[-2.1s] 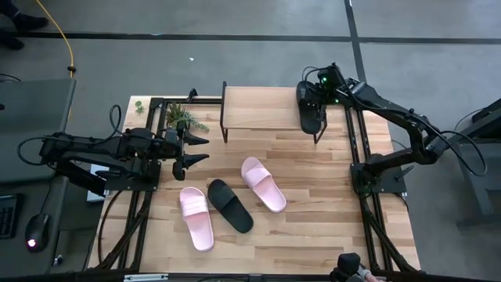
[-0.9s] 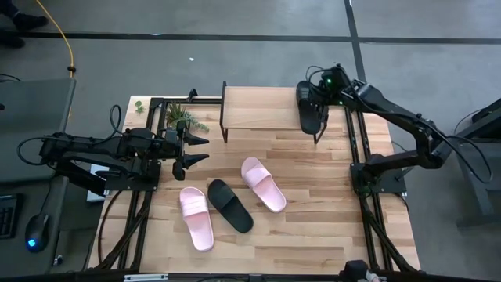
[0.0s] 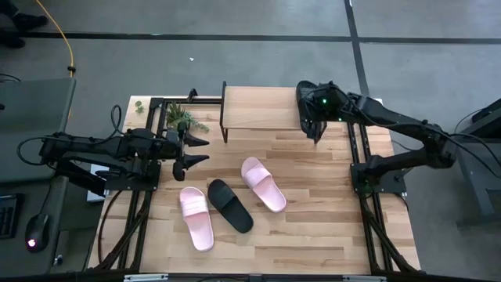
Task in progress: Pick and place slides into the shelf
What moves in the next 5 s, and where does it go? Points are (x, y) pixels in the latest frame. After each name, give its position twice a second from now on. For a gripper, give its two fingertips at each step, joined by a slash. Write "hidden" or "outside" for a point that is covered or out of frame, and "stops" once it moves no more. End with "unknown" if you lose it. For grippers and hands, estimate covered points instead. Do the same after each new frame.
black slide sandal: (230, 206) (230, 206) (230, 206) (230, 206) (230, 206) (230, 206) (231, 207) (232, 209) (233, 211) (234, 213) (240, 213)
robot's left gripper: (210, 144)/(209, 156) (210, 153)/(208, 164) (210, 163)/(209, 174) (216, 173)/(216, 183) (221, 185)/(221, 194) (220, 187)/(221, 196) (220, 191)/(220, 199) (221, 191)/(221, 199) (227, 198)/(226, 206) (227, 202)/(227, 204) (231, 204)/(231, 204)
robot's right gripper: (299, 121)/(301, 109) (291, 140)/(292, 127) (289, 149)/(290, 136) (289, 153)/(289, 141) (289, 153)/(289, 141) (289, 153)/(289, 141) (289, 153)/(289, 141) (289, 157)/(288, 144) (288, 157)/(288, 144) (288, 157)/(288, 145) (283, 171)/(281, 158)

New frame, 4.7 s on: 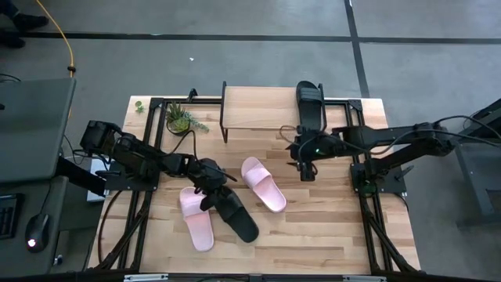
black slide sandal: (234, 215) (243, 211) (250, 204) (256, 197) (262, 189) (262, 189) (262, 189) (262, 190) (262, 192) stops
robot's left gripper: (227, 203)/(227, 203) (235, 204)/(234, 204) (240, 203)/(240, 204) (248, 200)/(248, 200) (251, 182)/(251, 183) (253, 182)/(253, 183) (253, 189)/(252, 190) (253, 190)/(253, 190) (253, 189)/(253, 190) (254, 186)/(252, 191) (255, 171)/(251, 182)
robot's right gripper: (286, 164)/(286, 151) (281, 171)/(280, 158) (282, 180)/(282, 168) (280, 190)/(280, 181) (272, 205)/(272, 200) (265, 202)/(264, 197) (261, 199)/(260, 194) (260, 195)/(259, 191) (259, 193)/(259, 192) stops

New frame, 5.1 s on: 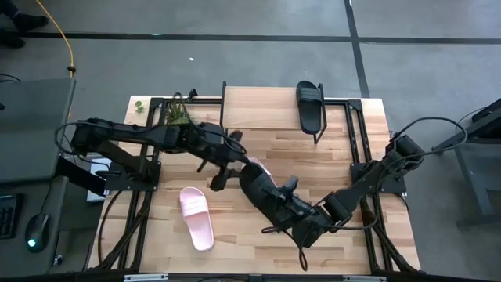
black slide sandal: (265, 194) (268, 179) (272, 154) (275, 129) (278, 117) (280, 109) (283, 103) stops
robot's left gripper: (253, 166)/(249, 177) (243, 161)/(241, 170) (239, 158)/(237, 166) (237, 159)/(235, 166) (233, 151)/(232, 158) stops
robot's right gripper: (263, 188)/(263, 188) (266, 167)/(266, 167) (274, 134)/(274, 134) (275, 110)/(275, 110) (278, 97)/(278, 97) (283, 89)/(283, 89) (286, 89)/(286, 89) (287, 90)/(287, 90) (285, 89)/(285, 89) (288, 88)/(288, 88) (290, 90)/(290, 90)

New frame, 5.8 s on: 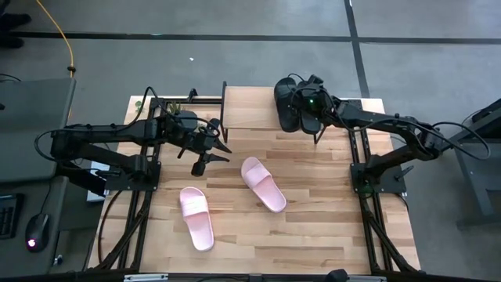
robot's left gripper: (231, 153)/(229, 159) (231, 153)/(229, 159) (231, 153)/(229, 159) (231, 153)/(229, 159) (231, 153)/(229, 159) (231, 153)/(229, 159) (230, 154)/(229, 160) (230, 154)/(228, 160) (229, 155)/(228, 161) (227, 174)/(225, 180) (222, 192)/(220, 198)
robot's right gripper: (291, 91)/(291, 91) (291, 92)/(291, 92) (290, 94)/(292, 90) (291, 92)/(294, 87) (292, 96)/(295, 91) (288, 99)/(291, 95) (292, 101)/(295, 96) (281, 122)/(282, 117) (277, 139)/(277, 133) (276, 157)/(276, 151) (278, 168)/(277, 162)

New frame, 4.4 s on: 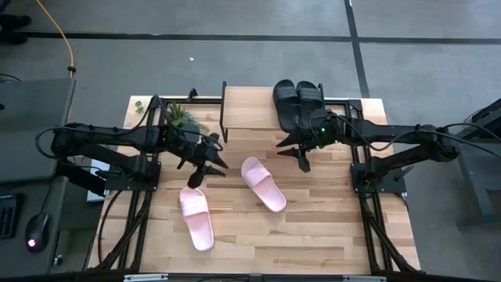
robot's left gripper: (228, 169)/(226, 175) (223, 190)/(220, 196) (222, 200)/(219, 206) (227, 196)/(225, 202) (230, 192)/(229, 198) stops
robot's right gripper: (277, 154)/(276, 148) (278, 165)/(277, 159) (279, 176)/(279, 169) (279, 177)/(278, 171) (276, 180)/(276, 173) (278, 175)/(278, 169) (277, 177)/(277, 171) (271, 178)/(271, 173) (271, 178)/(271, 172) (265, 180)/(265, 174) (264, 176)/(264, 171)

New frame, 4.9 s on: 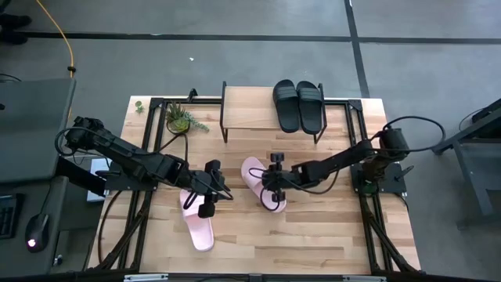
pink slide sandal: (263, 184) (263, 184) (264, 185) (266, 190) (272, 201) (278, 212) (278, 218) (278, 224) (278, 230) stops
robot's left gripper: (230, 192)/(229, 198) (230, 192)/(230, 198) (231, 192)/(230, 198) (232, 192)/(231, 198) (231, 197)/(229, 203) (229, 198)/(227, 204) (228, 208)/(226, 214) (230, 213)/(228, 219) (234, 220)/(232, 226) (240, 221)/(238, 227) (241, 218)/(237, 229)
robot's right gripper: (264, 177)/(264, 172) (264, 174)/(264, 170) (262, 174)/(262, 173) (261, 176)/(261, 176) (264, 185)/(264, 185) (269, 197)/(269, 197) (267, 210)/(267, 210) (266, 213)/(266, 213) (267, 215)/(267, 215) stops

